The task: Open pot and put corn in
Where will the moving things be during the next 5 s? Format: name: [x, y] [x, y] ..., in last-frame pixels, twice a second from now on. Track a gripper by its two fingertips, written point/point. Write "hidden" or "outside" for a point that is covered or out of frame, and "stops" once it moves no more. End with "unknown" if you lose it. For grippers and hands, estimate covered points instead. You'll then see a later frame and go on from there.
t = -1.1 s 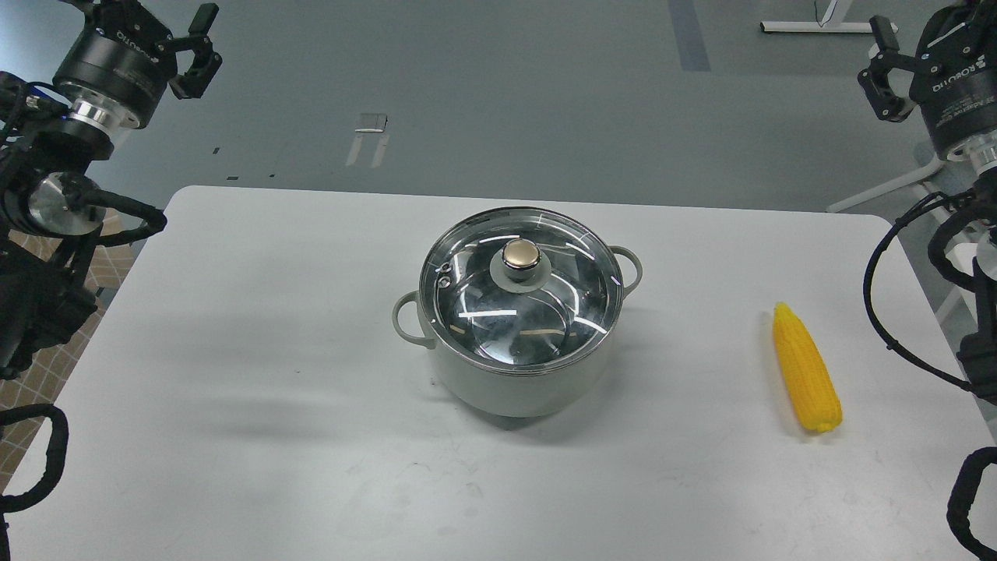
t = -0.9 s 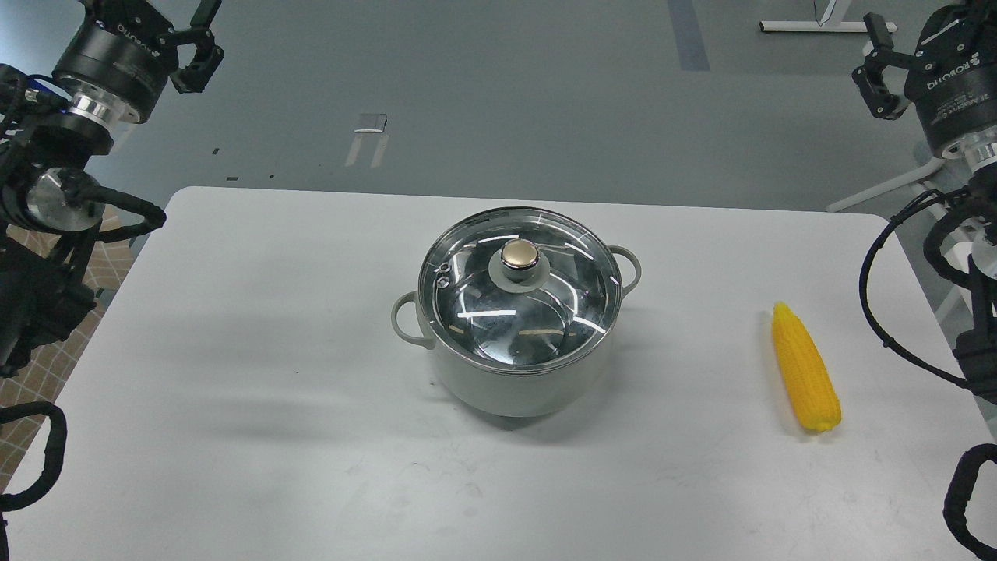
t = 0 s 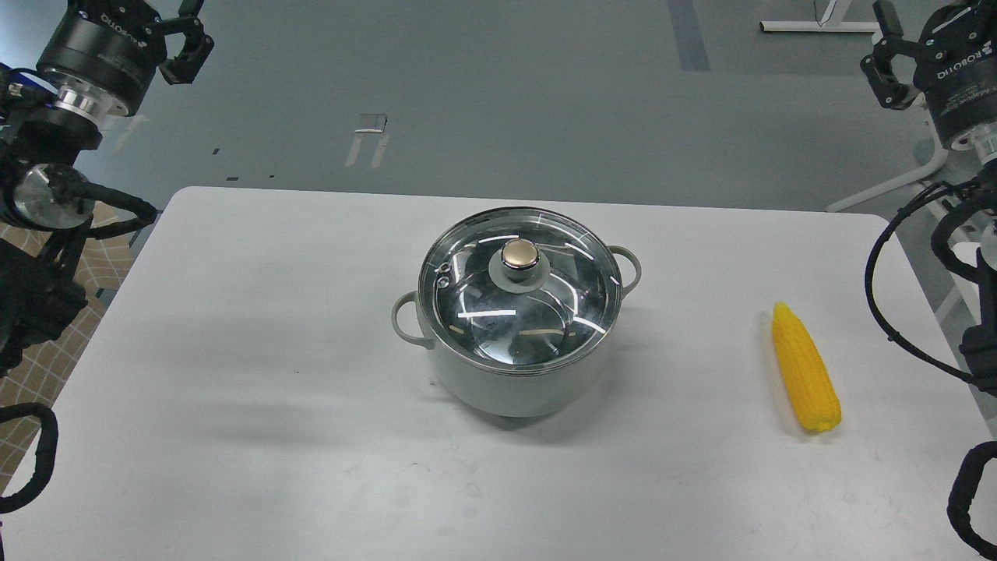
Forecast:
glass pot lid: [520, 288] [520, 288] [520, 288] [520, 288] [520, 288] [521, 288] [526, 282] [364, 220] [224, 272] [220, 333] [231, 331]
robot's left gripper: outside outside [565, 93]/[528, 76] [587, 246]/[557, 200] [546, 262]/[516, 223] [541, 256]/[530, 242] [546, 248]/[539, 238] [373, 162]/[364, 154] [217, 235]/[206, 231] [222, 296]/[204, 292] [243, 304]/[199, 295]
robot's right gripper: outside outside outside/[891, 17] outside/[907, 23] outside/[900, 27] outside/[900, 27] outside/[899, 28] outside/[900, 29] outside/[889, 31] outside/[886, 35] outside/[873, 46]

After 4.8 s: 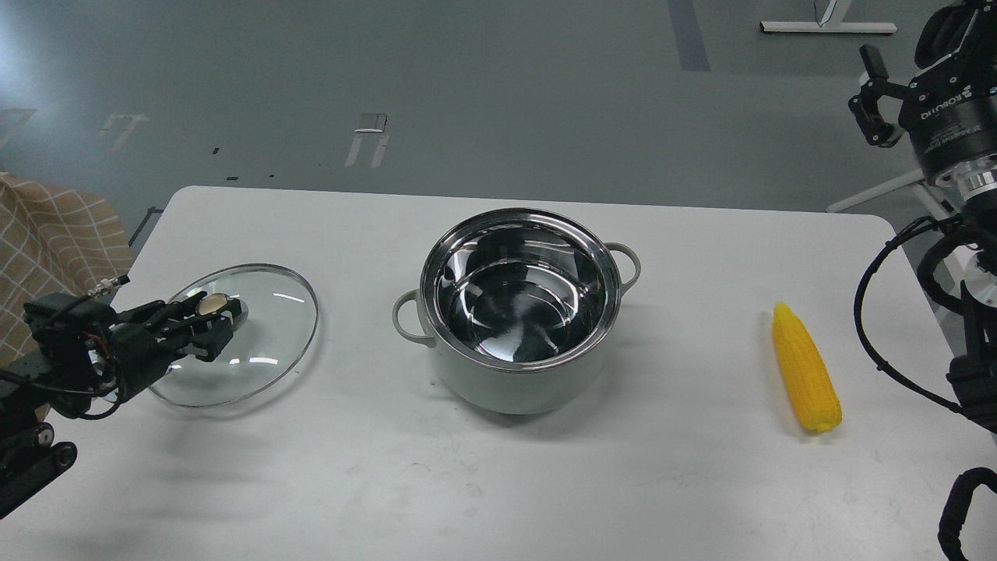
yellow corn cob: [805, 369] [805, 369] [805, 369] [805, 369] [805, 369] [805, 369] [805, 369] [805, 370] [804, 367] [759, 234] [569, 244]
robot's left gripper: [241, 303]/[207, 295] [241, 295]/[191, 283] [243, 309]/[223, 303] [246, 310]/[204, 300] [146, 96]/[115, 124] outside outside outside outside stops
robot's right gripper: outside/[874, 41] outside/[889, 53] outside/[891, 54] outside/[889, 57] [930, 31]/[871, 104] [860, 145]/[893, 182] [813, 312]/[871, 318] [787, 351]/[835, 357] [786, 354]/[790, 355] [774, 236]/[774, 236] [525, 211]/[529, 211]

